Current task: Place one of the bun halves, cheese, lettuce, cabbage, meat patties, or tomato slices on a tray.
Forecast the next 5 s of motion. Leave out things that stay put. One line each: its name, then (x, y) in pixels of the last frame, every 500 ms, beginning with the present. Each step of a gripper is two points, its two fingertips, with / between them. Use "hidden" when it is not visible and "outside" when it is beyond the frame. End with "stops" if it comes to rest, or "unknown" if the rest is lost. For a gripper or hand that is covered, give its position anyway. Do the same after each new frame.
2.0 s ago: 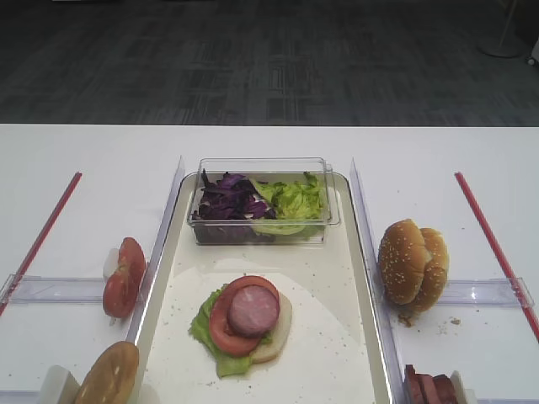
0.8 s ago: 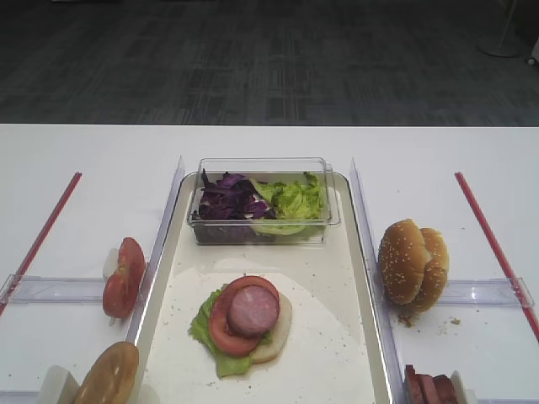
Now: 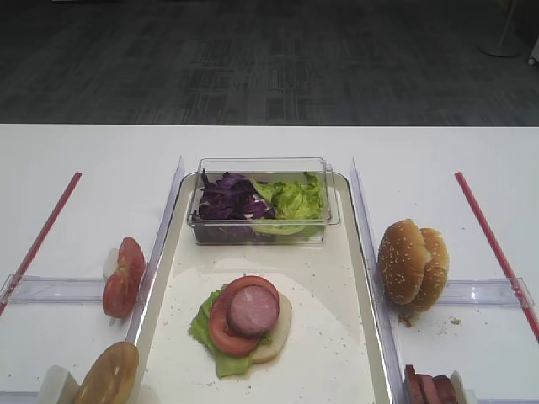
robot's left gripper: outside outside (13, 127)/(58, 129) (60, 148)/(97, 149) (73, 187)/(108, 188) (74, 186)/(108, 187) (120, 168)/(151, 172) (172, 170)/(202, 177) (213, 180)/(243, 191) (219, 176)/(248, 187) (225, 168)/(253, 179)

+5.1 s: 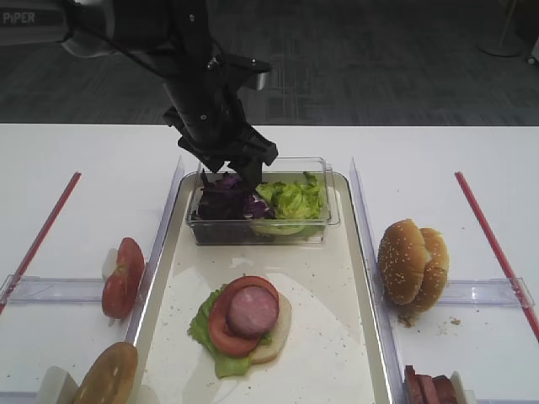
purple cabbage strips: (226, 195) (226, 196) (226, 198) (225, 200) (225, 200) (224, 200) (224, 200) (224, 200) (223, 194) (222, 175) (232, 147)
robot's left gripper: (225, 172)/(253, 183) (225, 194)/(252, 205) (227, 197)/(253, 208) (227, 199)/(248, 209) (229, 199)/(245, 207) (233, 201)/(238, 203) (236, 200)/(236, 200) (236, 200)/(236, 201) (232, 197)/(232, 197) (236, 165)/(236, 165) (254, 114)/(254, 115)

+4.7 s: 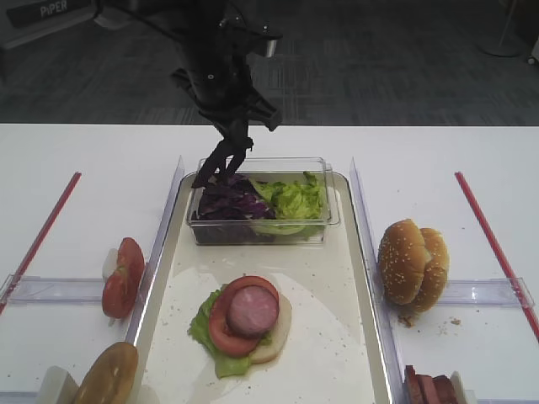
purple cabbage strips: (222, 162) (239, 134) (242, 133) (245, 121) (271, 140) (282, 190) (259, 237) (238, 290) stops
robot's left gripper: (241, 143)/(241, 144) (257, 112)/(257, 112) (257, 112)/(257, 112) (262, 100)/(262, 100) (281, 114)/(281, 114) (309, 165)/(309, 165) (289, 214)/(289, 214) (269, 270)/(269, 270) (265, 275)/(265, 275) (272, 266)/(272, 266) (266, 277)/(266, 277)

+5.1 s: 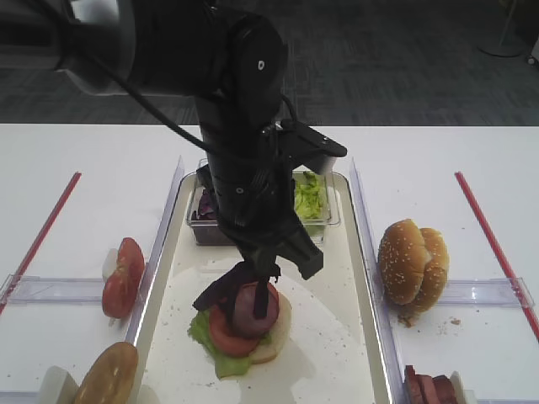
purple cabbage strips: (237, 292) (237, 298) (236, 304) (234, 310) (235, 314) stops
robot's left gripper: (264, 273)/(264, 273) (264, 284)/(264, 284) (263, 291)/(263, 291) (259, 296)/(260, 296) (256, 294)/(266, 304) (251, 291)/(268, 310) (262, 260)/(289, 288) (281, 226)/(310, 252) (284, 195)/(315, 221) (272, 187)/(302, 214) (201, 150)/(231, 170)

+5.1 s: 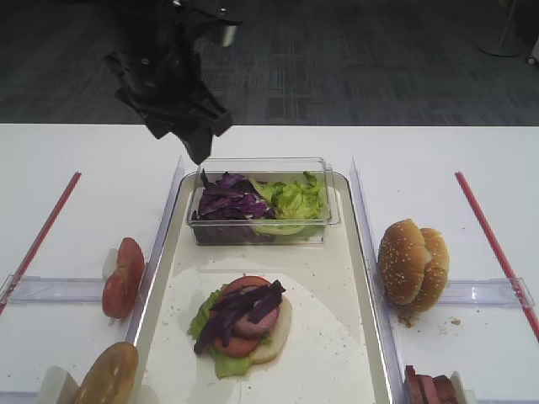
robot's left gripper: (174, 140)/(203, 158) (73, 117)/(106, 128) (20, 115)/(56, 121) (24, 118)/(60, 123) (5, 87)/(43, 93) outside/(13, 110) outside outside outside outside outside

